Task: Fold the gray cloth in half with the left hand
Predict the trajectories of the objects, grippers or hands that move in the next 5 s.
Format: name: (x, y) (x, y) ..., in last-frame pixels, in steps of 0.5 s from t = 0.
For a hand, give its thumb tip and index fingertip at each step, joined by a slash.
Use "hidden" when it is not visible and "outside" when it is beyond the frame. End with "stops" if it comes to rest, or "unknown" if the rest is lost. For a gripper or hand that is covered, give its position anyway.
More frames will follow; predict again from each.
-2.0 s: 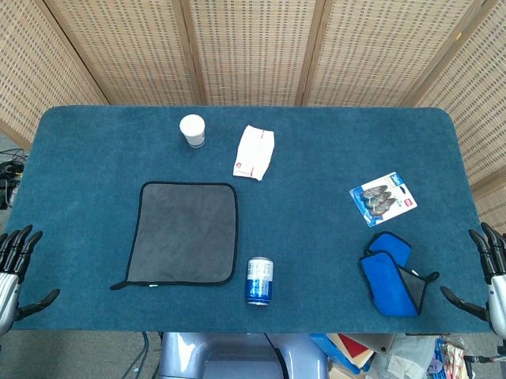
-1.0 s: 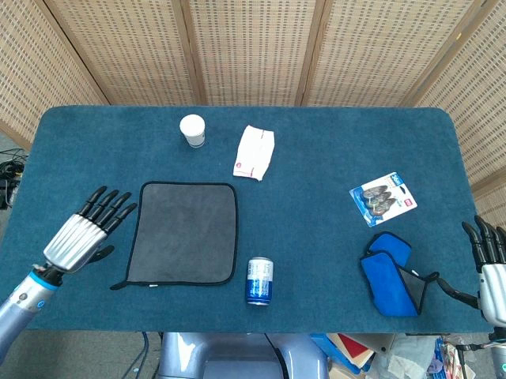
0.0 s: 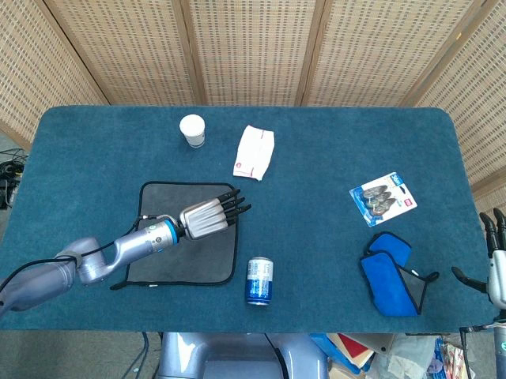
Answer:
gray cloth with green underside: (184, 234) (184, 234) (184, 234) (184, 234) (183, 234) (183, 234) (183, 234) (176, 234) (167, 233) (162, 233) (160, 232)
left robot hand: (226, 225)/(235, 221) (238, 232)/(248, 231) (240, 236)/(252, 235) (237, 232)/(244, 232) (235, 231)/(241, 231) (236, 231)/(242, 231) (237, 231)/(243, 231) (213, 227)/(219, 225) (178, 224)/(183, 222) (165, 224)/(171, 222) (157, 224)/(162, 221)
right robot hand: (453, 268)/(482, 213) (462, 269)/(494, 215) (465, 269)/(498, 215) (464, 269)/(498, 216) (463, 269)/(496, 216) (462, 269)/(494, 216) (462, 269)/(494, 216) (459, 271)/(489, 216) (455, 272)/(484, 217) stops

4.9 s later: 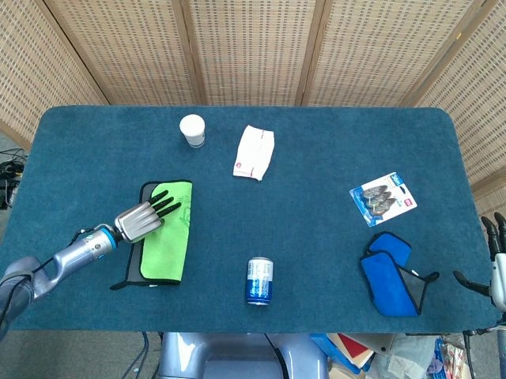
left robot hand: (158, 224)/(164, 222) (152, 221)/(157, 218) (151, 223)/(158, 219) (140, 227)/(166, 211) (124, 269)/(141, 249) (123, 279)/(134, 261) (130, 278)/(141, 263) (136, 275)/(145, 265) (136, 275)/(143, 268) (134, 277)/(140, 271) (132, 280)/(157, 255)

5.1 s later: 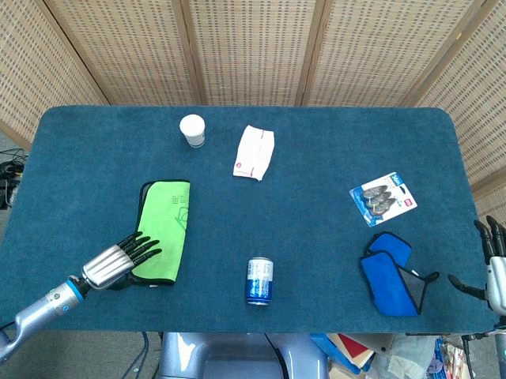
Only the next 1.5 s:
left robot hand: (132, 281)/(161, 250) (123, 261)/(142, 222) (143, 266)/(163, 228) (145, 277)/(166, 244)

